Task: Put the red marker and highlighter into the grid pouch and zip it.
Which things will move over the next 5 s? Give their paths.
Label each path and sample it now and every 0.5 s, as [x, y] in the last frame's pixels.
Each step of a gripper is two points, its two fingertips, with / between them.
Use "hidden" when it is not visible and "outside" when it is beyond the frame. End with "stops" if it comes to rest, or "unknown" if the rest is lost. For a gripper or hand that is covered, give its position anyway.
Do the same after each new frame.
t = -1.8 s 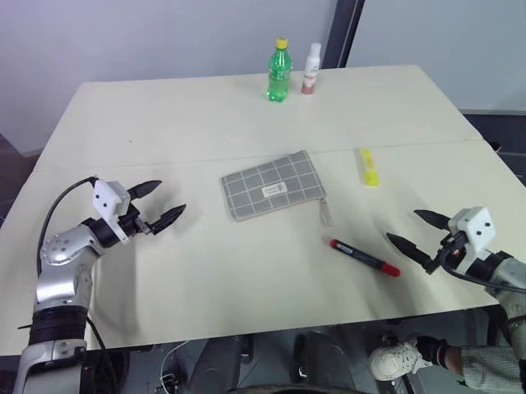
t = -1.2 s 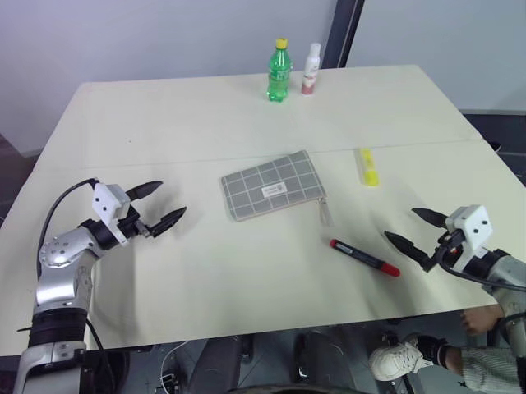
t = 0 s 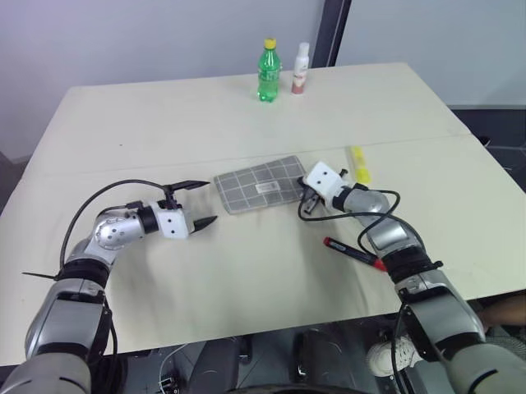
gray grid pouch: [263, 185] [263, 183] [263, 181] [269, 180] [270, 179] [279, 178] stops
yellow highlighter: [360, 165] [360, 165] [359, 165] [359, 165] [359, 165] [359, 165] [360, 165] [361, 165] [358, 163] [358, 166] [347, 178]
left gripper: [210, 182]/[218, 216] [223, 186]/[225, 208] [237, 195]/[231, 202] [240, 195]/[235, 202] [242, 192]/[238, 200] [248, 191]/[243, 199] stops
right gripper: [297, 180]/[305, 176] [295, 182]/[304, 175] [293, 184]/[302, 173] [303, 205]/[327, 185] [304, 195]/[311, 193] [238, 209]/[245, 204] [282, 220]/[289, 199] [334, 209]/[360, 186] [341, 167]/[366, 158] [346, 170]/[362, 164] [344, 188]/[353, 180]

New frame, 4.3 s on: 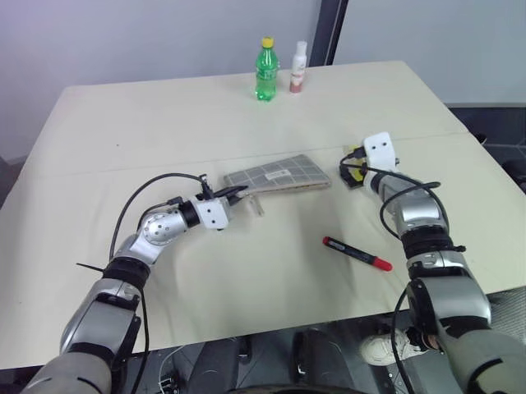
gray grid pouch: [279, 176] [277, 177] [280, 177] [283, 178] [288, 178] [289, 191] [288, 188] [288, 188] [291, 189] [296, 191] [302, 199]
yellow highlighter: [358, 163] [359, 169] [329, 190] [315, 201] [312, 196] [285, 197] hidden hidden hidden hidden hidden
red and black marker: [358, 254] [358, 254] [359, 254] [360, 253] [358, 253] [359, 253] [360, 253] [363, 254] [350, 233] [335, 215] [294, 201]
left gripper: [248, 186]/[244, 195] [247, 190]/[242, 199] [250, 188]/[246, 197] [253, 188]/[248, 197] [258, 191]/[252, 199] [265, 197]/[259, 204] [256, 195]/[250, 204] [255, 196]/[250, 204] [258, 194]/[253, 203] [262, 192]/[256, 201] [274, 199]/[267, 207]
right gripper: [340, 164]/[360, 158] [354, 178]/[364, 172] [329, 202]/[337, 192] [315, 212]/[323, 199] [305, 204]/[313, 190] [288, 204]/[294, 195] [302, 230]/[323, 196] [363, 270]/[384, 242] [356, 249]/[370, 231] [347, 229]/[354, 219] [296, 206]/[303, 199]

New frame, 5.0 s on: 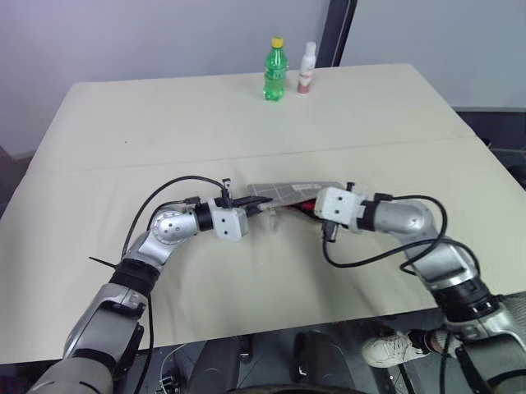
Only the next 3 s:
gray grid pouch: [302, 199] [302, 198] [314, 199] [320, 199] [314, 196] [312, 195] [310, 198]
left gripper: [274, 199]/[267, 207] [269, 204]/[263, 212] [282, 202]/[276, 210] [288, 198]/[282, 206] [277, 188]/[272, 197] [257, 169]/[263, 187] [214, 161]/[234, 187]
right gripper: [296, 206]/[303, 199] [317, 218]/[330, 187] [286, 219]/[307, 204] [277, 226]/[297, 216] [329, 223]/[338, 218] [351, 230]/[360, 222] [347, 249]/[364, 223]

